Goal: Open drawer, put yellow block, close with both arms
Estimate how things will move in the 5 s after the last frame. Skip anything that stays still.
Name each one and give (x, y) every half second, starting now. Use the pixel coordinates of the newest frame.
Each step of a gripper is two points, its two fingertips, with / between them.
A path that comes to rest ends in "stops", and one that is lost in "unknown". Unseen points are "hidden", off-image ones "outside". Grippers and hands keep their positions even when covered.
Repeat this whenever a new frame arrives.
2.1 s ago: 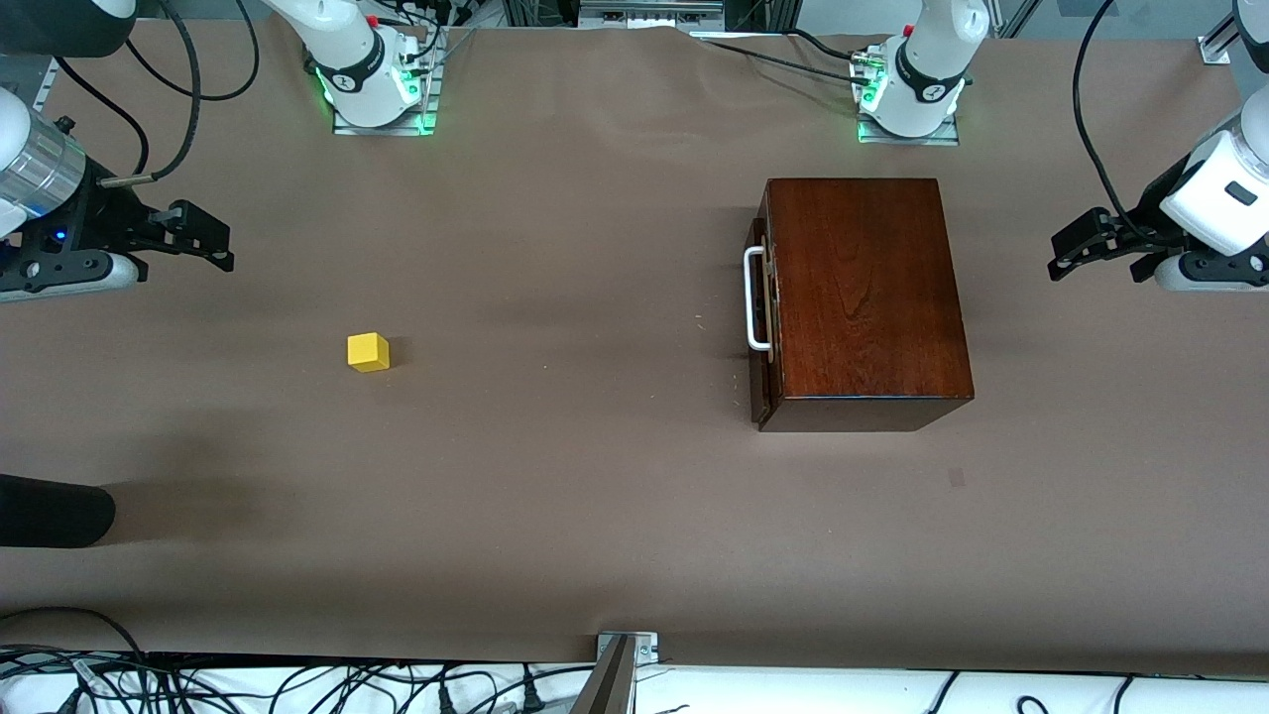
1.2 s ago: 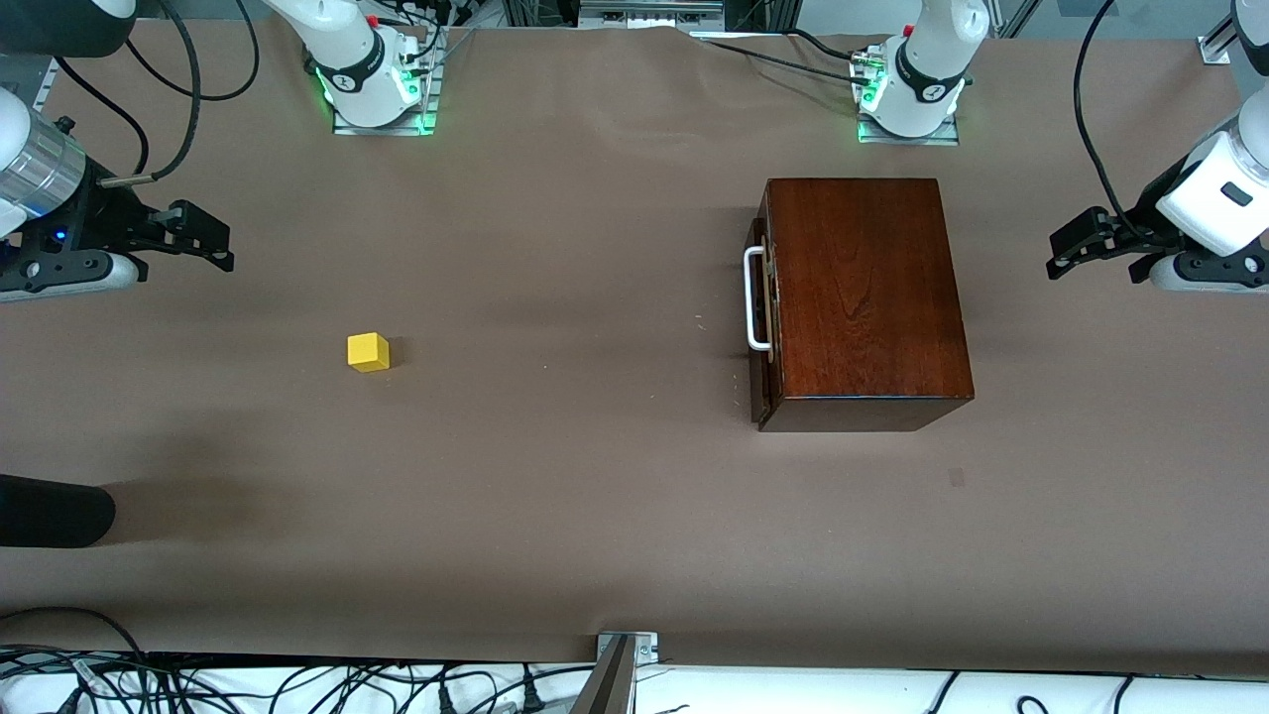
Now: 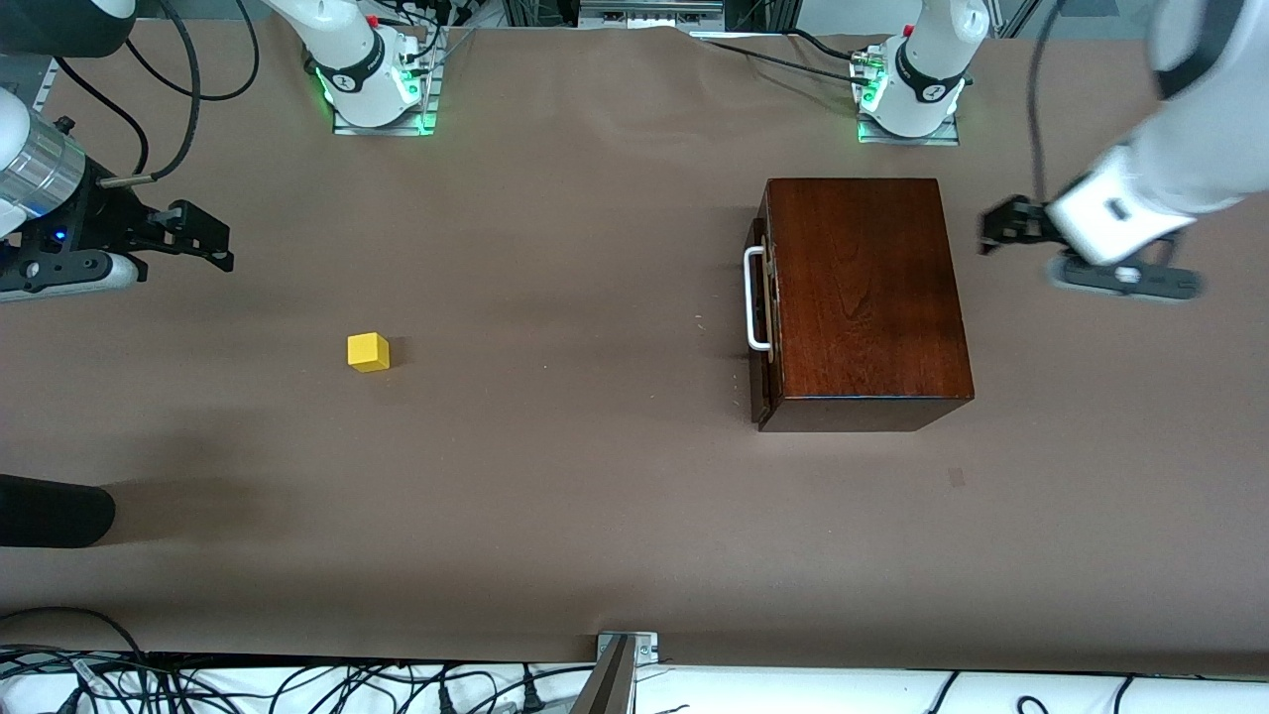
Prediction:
wooden drawer with white handle: (845, 301) (845, 301) (845, 301) (845, 301) (845, 301) (845, 301) (845, 301) (843, 301) (818, 301) (795, 301) (781, 301)
robot's left gripper: (982, 243)/(1056, 255) (786, 251)/(854, 259) (700, 266)/(761, 270) (699, 284)/(757, 287) (707, 283)/(763, 284) (701, 286)/(756, 286) (698, 288)/(752, 286) (699, 296)/(751, 291) (670, 292)/(723, 290) (643, 297)/(697, 296) (627, 299)/(682, 297)

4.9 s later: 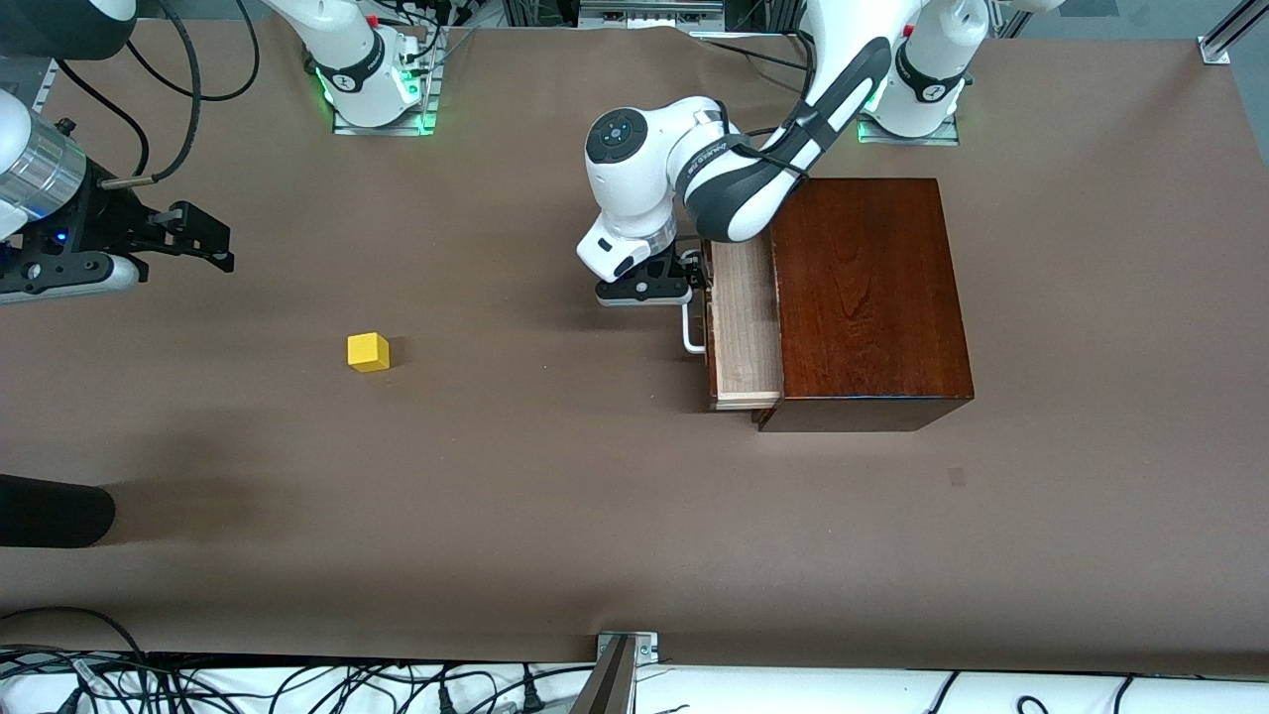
yellow block: (367, 351) (367, 351) (367, 351) (367, 351) (367, 351) (367, 351) (367, 351) (369, 352) (393, 357) (477, 335) (627, 257)
robot's left gripper: (628, 299)/(683, 298) (633, 264)/(694, 263) (808, 269)/(883, 275) (973, 274)/(1052, 286) (1026, 264)/(1103, 270) (1027, 259)/(1103, 265) stops
robot's right gripper: (149, 275)/(228, 266) (148, 275)/(227, 266) (150, 280)/(229, 271) (207, 327)/(277, 317) (263, 358)/(324, 347) (317, 360)/(370, 350) (333, 351)/(384, 342) (350, 353)/(383, 347) (353, 367)/(383, 360) (454, 342)/(485, 324) (621, 265)/(640, 237)

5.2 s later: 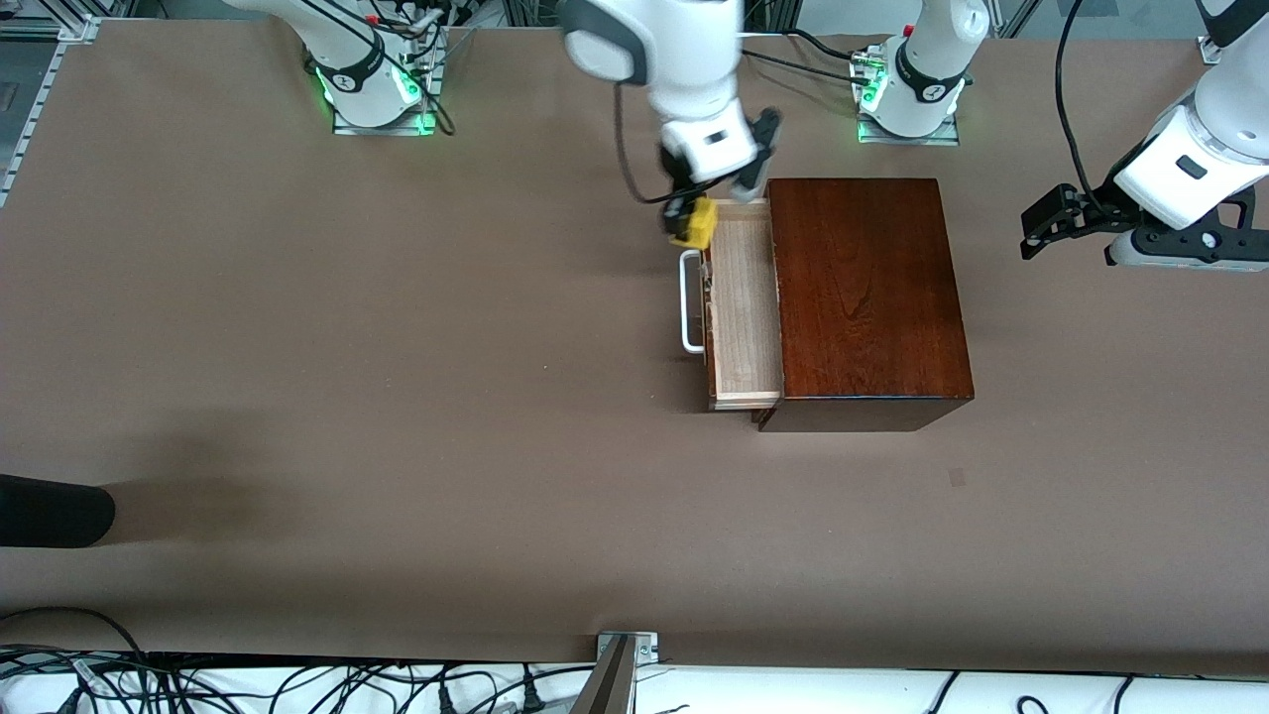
yellow block: (694, 222) (710, 234) (725, 246) (735, 255) stops
robot's left gripper: (1028, 250)/(1106, 255) (1028, 250)/(1107, 255) (1028, 250)/(1107, 255) (1028, 250)/(1107, 255) (1028, 250)/(1107, 255) (1028, 250)/(1107, 255) (1028, 249)/(1106, 254) (1020, 222)/(1097, 230) (979, 171)/(1047, 207) (870, 159)/(916, 210) (731, 201)/(758, 260)
robot's right gripper: (680, 238)/(692, 209) (737, 236)/(737, 209) (738, 254)/(735, 228) (733, 270)/(728, 244) (731, 276)/(727, 250) (731, 286)/(724, 243) (739, 259)/(735, 210) (632, 305)/(652, 248) (411, 381)/(471, 319) (265, 305)/(339, 258) (200, 268)/(277, 238)

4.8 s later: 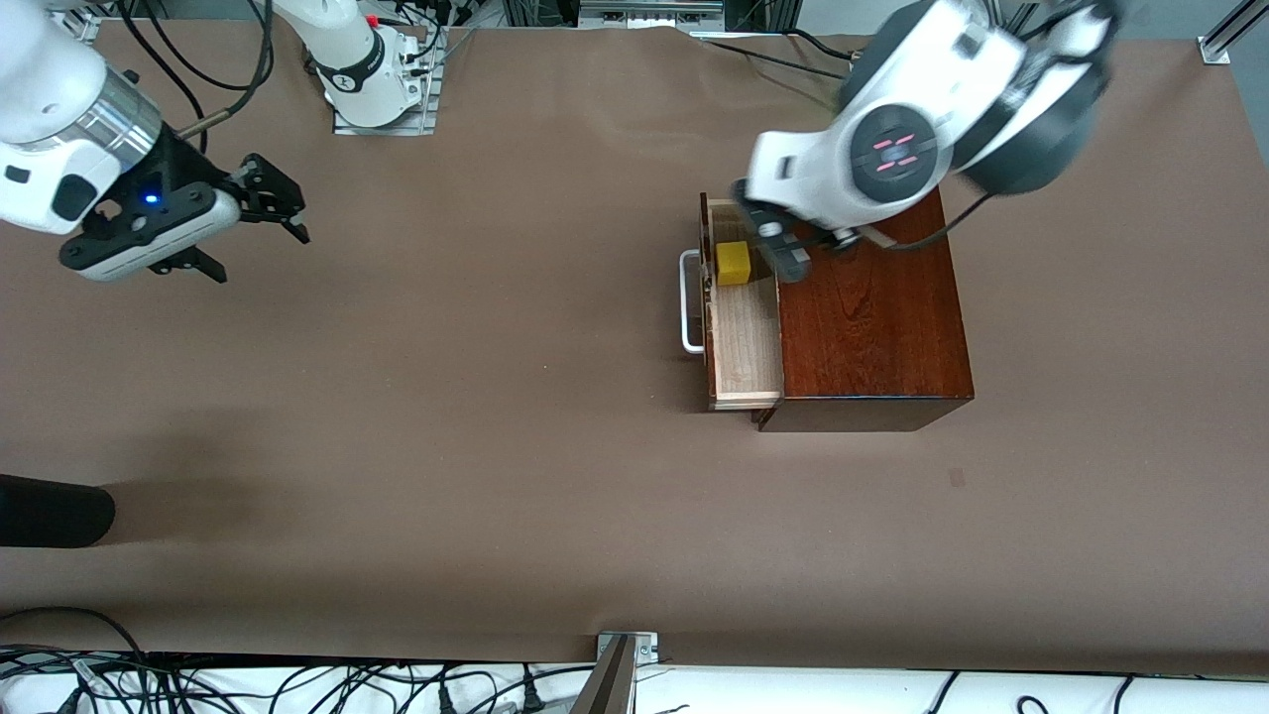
wooden drawer with white handle: (781, 301) (781, 301) (781, 301) (790, 301) (800, 301) (826, 301) (839, 301) stops
robot's left gripper: (784, 176)/(819, 234) (678, 228)/(690, 288) (660, 238)/(649, 294) (672, 246)/(660, 298) (696, 248)/(686, 301) (732, 258)/(726, 312) (737, 258)/(731, 313) (742, 260)/(737, 315) (746, 263)/(741, 320) (827, 264)/(834, 331) (936, 287)/(974, 354)
robot's right gripper: (225, 275)/(301, 239) (181, 259)/(260, 234) (162, 254)/(244, 234) (148, 253)/(232, 234) stops

